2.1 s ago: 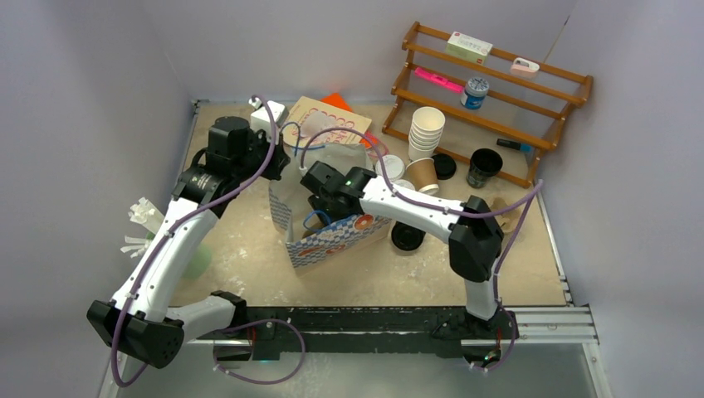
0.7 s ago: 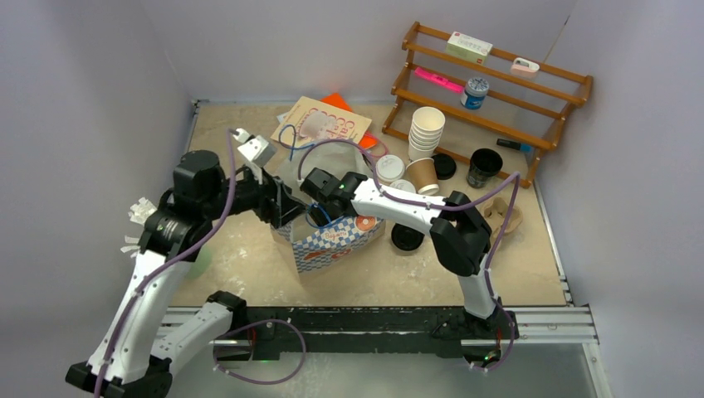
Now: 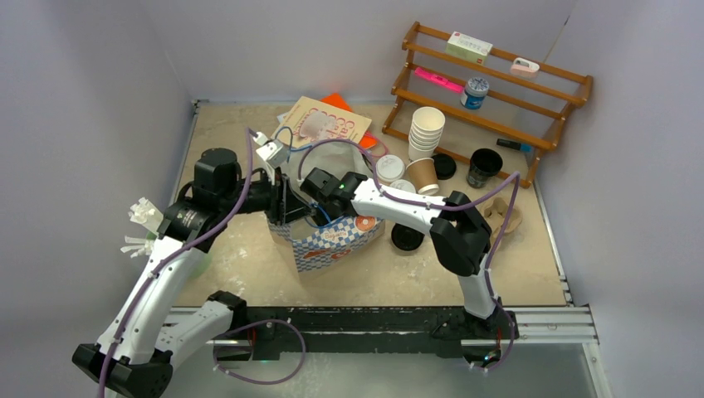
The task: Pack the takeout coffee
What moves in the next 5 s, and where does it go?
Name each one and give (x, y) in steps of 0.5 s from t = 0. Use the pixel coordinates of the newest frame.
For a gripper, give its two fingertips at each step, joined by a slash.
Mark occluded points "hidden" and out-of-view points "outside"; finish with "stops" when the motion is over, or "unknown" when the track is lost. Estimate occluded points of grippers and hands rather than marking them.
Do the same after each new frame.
blue checkered paper bag: (327, 209) (327, 209) (326, 209) (326, 209) (325, 209) (324, 209) (322, 209) (321, 209) (318, 206) (313, 203) (308, 204)
robot's left gripper: (312, 206)/(316, 210) (336, 239)/(336, 240) (370, 275)/(370, 276) (355, 234)/(360, 253) (282, 187)/(315, 205) (262, 178)/(299, 190) (274, 168)/(291, 173) (281, 170)/(283, 170) (283, 175)/(284, 175) (283, 179)/(284, 179) (278, 189)/(279, 189)
robot's right gripper: (329, 241)/(338, 235) (328, 240)/(337, 234) (328, 239)/(337, 233) (330, 240)/(338, 234) (332, 241)/(340, 235) (332, 241)/(341, 235) (332, 241)/(341, 235) (334, 244)/(342, 238) (324, 251)/(347, 234) (309, 225)/(337, 206) (326, 179)/(359, 166)

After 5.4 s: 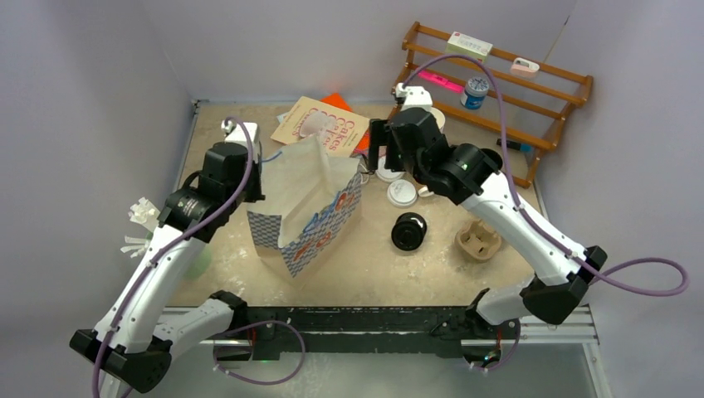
blue checkered paper bag: (305, 206) (269, 181) (258, 177) (254, 177) (254, 177) (252, 176) stops
brown paper cup: (422, 177) (422, 177) (422, 177) (422, 177) (422, 177) hidden hidden (364, 200) (364, 201) (359, 211) (352, 217)
robot's left gripper: (257, 181)/(258, 181) (218, 157)/(219, 156) (202, 153)/(231, 142) (256, 127)/(283, 127) (276, 130)/(299, 133) (311, 142)/(329, 150) (350, 157)/(359, 166) (363, 181)/(367, 187) (365, 189)/(366, 191) (367, 199)/(368, 200) (358, 215)/(360, 216)
robot's right gripper: (371, 151)/(405, 149) (417, 161)/(446, 168) (409, 168)/(440, 170) (408, 183)/(437, 183) (413, 183)/(437, 183) (416, 174)/(438, 175) (379, 199)/(394, 192) (366, 213)/(376, 203) (366, 214)/(375, 205) (372, 205)/(394, 197) (404, 207)/(434, 212)

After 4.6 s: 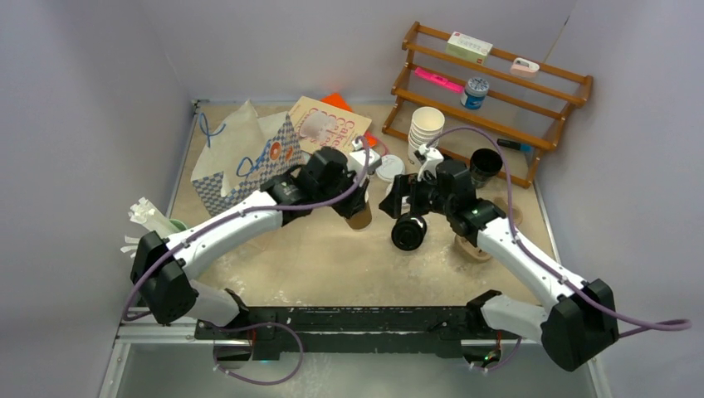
black cup lid: (408, 233) (408, 233) (408, 233) (408, 233) hidden hidden hidden hidden hidden hidden (353, 212)
robot's left gripper: (364, 205)/(366, 207) (359, 215)/(361, 216) (356, 215)/(372, 228) (328, 186)/(350, 197) (315, 196)/(336, 205) (314, 196)/(334, 204) (313, 196)/(333, 204) (314, 196)/(333, 204) (314, 196)/(333, 204) (310, 197)/(328, 203) (309, 202)/(326, 207)
robot's right gripper: (381, 204)/(405, 199) (407, 210)/(437, 216) (408, 217)/(438, 224) (396, 228)/(426, 236) (394, 235)/(422, 246) (393, 232)/(421, 243) (394, 229)/(421, 239) (395, 229)/(421, 236) (388, 218)/(414, 225) (359, 207)/(384, 212) (341, 206)/(366, 209)

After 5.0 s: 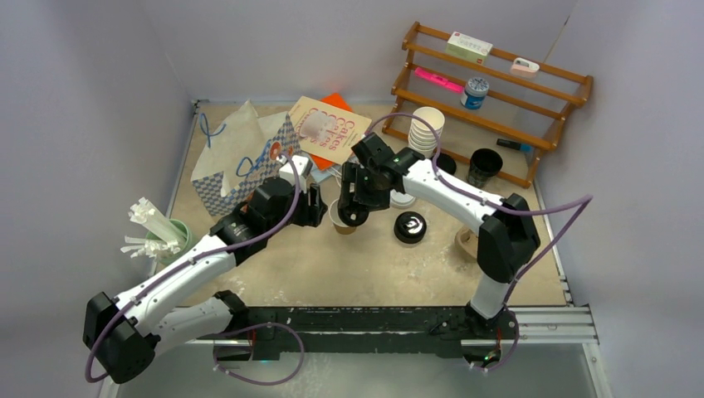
robot's left gripper: (309, 202)/(326, 206) (314, 207)/(330, 212) (314, 207)/(330, 211) (315, 207)/(328, 211) (306, 205)/(317, 206) (297, 203)/(307, 203) (298, 203)/(308, 203) (299, 204)/(308, 203) (304, 204)/(313, 204) stops
robot's right gripper: (341, 206)/(366, 209) (336, 205)/(366, 208) (330, 205)/(359, 208) (332, 201)/(361, 204) (340, 207)/(370, 201) (330, 215)/(360, 204) (333, 214)/(360, 203) (333, 215)/(357, 204) stops

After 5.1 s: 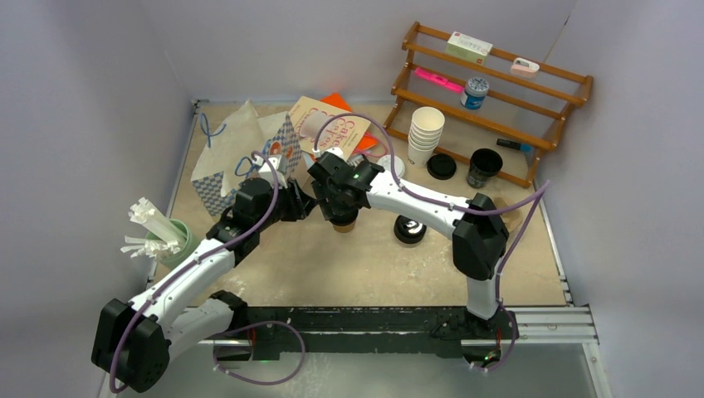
robot's left gripper: (307, 201)/(316, 201) (308, 203)/(316, 203) (311, 204)/(319, 204) (321, 208)/(329, 209) (321, 209)/(329, 209) (323, 205)/(331, 206) stops

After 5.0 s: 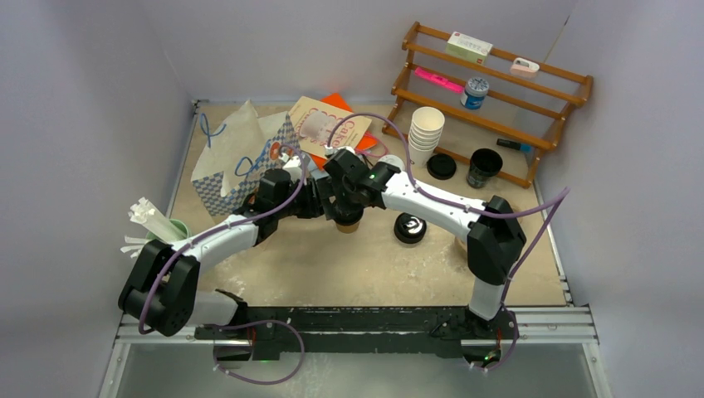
robot's left gripper: (326, 205)/(331, 205) (327, 206)/(333, 206) (327, 206)/(333, 206) (328, 206)/(334, 207) (329, 206)/(334, 207) (333, 204)/(335, 204) (334, 203)/(335, 203) (334, 201)/(336, 201) (340, 199)/(342, 199) (336, 183)/(346, 184) (333, 212)/(342, 214)
robot's right gripper: (330, 213)/(359, 203) (334, 208)/(361, 199) (367, 192)/(375, 192) (364, 206)/(369, 205) (364, 208)/(367, 208) (364, 209)/(365, 208) (364, 211)/(365, 211) (363, 211)/(365, 211) (367, 215)/(370, 215) (370, 215)/(377, 215) (352, 201)/(374, 197)

